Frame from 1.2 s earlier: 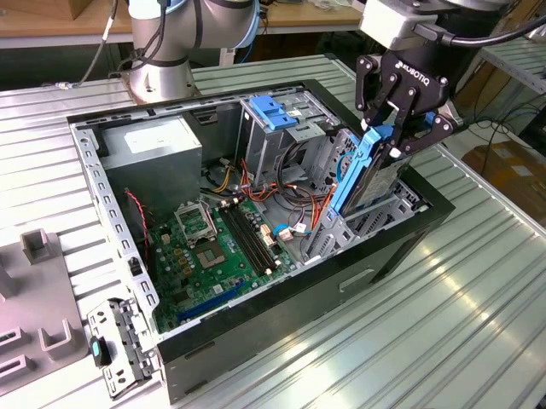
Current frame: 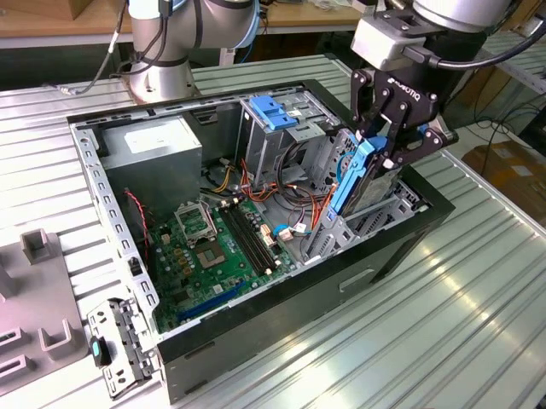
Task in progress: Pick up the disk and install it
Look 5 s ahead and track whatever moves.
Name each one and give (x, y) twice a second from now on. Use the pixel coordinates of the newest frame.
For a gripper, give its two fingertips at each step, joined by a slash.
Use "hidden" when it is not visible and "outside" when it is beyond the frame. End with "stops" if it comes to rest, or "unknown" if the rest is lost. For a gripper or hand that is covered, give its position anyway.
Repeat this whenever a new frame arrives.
hard disk in blue caddy: (369, 179) (368, 182) (366, 185) (365, 188) (363, 191) (362, 193) (360, 196) (358, 199) (355, 207) (352, 215) (349, 222)
gripper: (363, 158)/(377, 172) (361, 162)/(375, 176) (359, 166)/(373, 180) (357, 170)/(370, 184) (355, 172)/(369, 186) (354, 175)/(367, 189) (352, 178)/(366, 192) (352, 178)/(365, 192) (350, 176)/(367, 194) (357, 181)/(366, 191) (362, 186)/(363, 187)

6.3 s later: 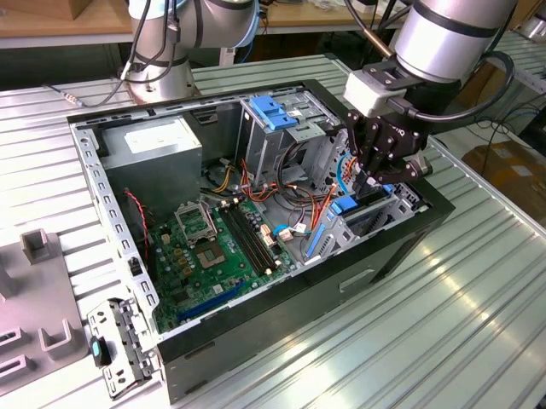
gripper: (362, 187)/(363, 187) (362, 187)/(363, 188) (363, 187)/(363, 187) (369, 185)/(369, 185) (377, 181)/(377, 182) (378, 181)/(378, 181) (379, 179)/(379, 179) (381, 176)/(381, 176) stops

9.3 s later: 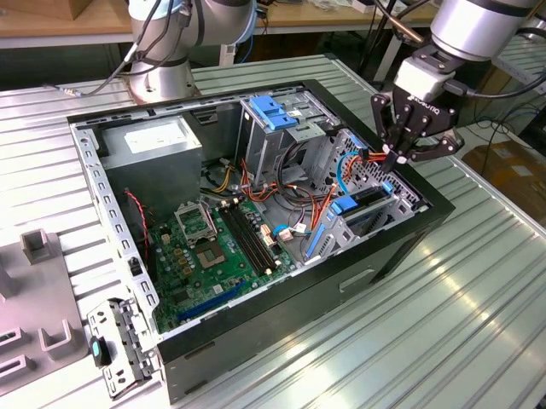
gripper: (389, 166)/(389, 166) (392, 164)/(392, 164) (392, 163)/(392, 163) (392, 163)/(392, 163) (393, 163)/(393, 163) (394, 162)/(394, 162) (394, 162)/(395, 162) (395, 161)/(395, 162) (396, 157)/(396, 158) (395, 152)/(396, 152) (393, 151)/(398, 153)

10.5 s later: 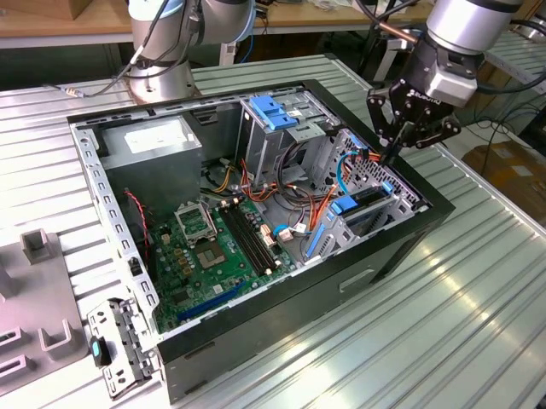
gripper: (385, 156)/(389, 157) (385, 156)/(389, 158) (385, 156)/(389, 158) (385, 156)/(389, 158) (385, 156)/(389, 158) (384, 156)/(389, 159) (382, 157)/(386, 159) (381, 158)/(385, 160) (381, 159)/(385, 161) (375, 162)/(378, 164) (374, 164)/(377, 167)

